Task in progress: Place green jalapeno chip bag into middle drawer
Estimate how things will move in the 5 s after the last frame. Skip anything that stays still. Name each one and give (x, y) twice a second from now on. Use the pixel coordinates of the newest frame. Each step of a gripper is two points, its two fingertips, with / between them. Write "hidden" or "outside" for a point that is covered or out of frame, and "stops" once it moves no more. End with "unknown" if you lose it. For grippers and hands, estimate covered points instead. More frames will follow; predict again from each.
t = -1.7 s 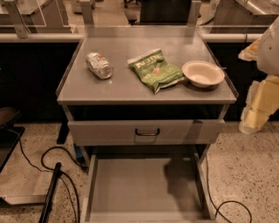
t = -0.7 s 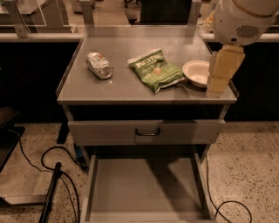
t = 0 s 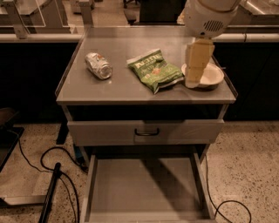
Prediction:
green jalapeno chip bag: (156, 71) (156, 71) (156, 71) (156, 71) (156, 71) (156, 71) (156, 71) (156, 71) (156, 71) (151, 64) (150, 62)
robot gripper with yellow fingers: (191, 85)/(178, 20) (186, 87)/(175, 23) (179, 86)/(168, 26) (172, 85)/(161, 29) (169, 85)/(156, 33) (166, 86)/(154, 37) (166, 86)/(154, 40) (166, 88)/(153, 44) (164, 86)/(153, 50) (160, 76)/(155, 60) (158, 72)/(155, 64)

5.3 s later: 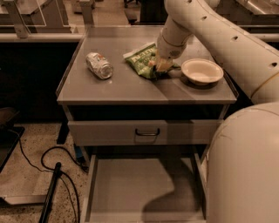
green jalapeno chip bag: (150, 61) (150, 62) (150, 65) (150, 69) (150, 70) (154, 81) (160, 94) (164, 111) (162, 124) (154, 156) (152, 168)
robot gripper with yellow fingers: (158, 71)/(155, 64) (156, 68)/(153, 62) (153, 67)/(151, 62) (150, 66)/(148, 61) (149, 67)/(147, 61) (152, 77)/(151, 71) (157, 88)/(155, 82) (160, 101)/(158, 95) (159, 115)/(157, 108) (152, 147)/(151, 141) (150, 159)/(150, 153)

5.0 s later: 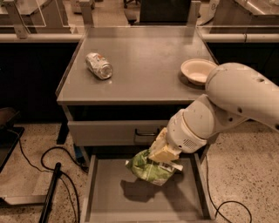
green jalapeno chip bag: (152, 168) (151, 174) (151, 179) (150, 183) (150, 186) (148, 189) (148, 190) (142, 196) (137, 201) (137, 203) (136, 204)
robot gripper with yellow fingers: (150, 159)/(150, 153) (150, 165)/(149, 160) (149, 170)/(148, 166) (149, 174)/(148, 169) (149, 178)/(147, 173) (148, 181)/(147, 177) (147, 183)/(146, 178) (142, 189)/(142, 184) (138, 194)/(138, 190) (136, 197)/(136, 192) (135, 199)/(135, 194)

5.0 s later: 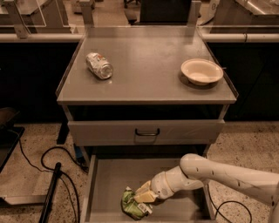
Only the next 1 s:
robot gripper with yellow fingers: (135, 199)/(135, 194) (135, 201)/(135, 193) (134, 205)/(135, 190)

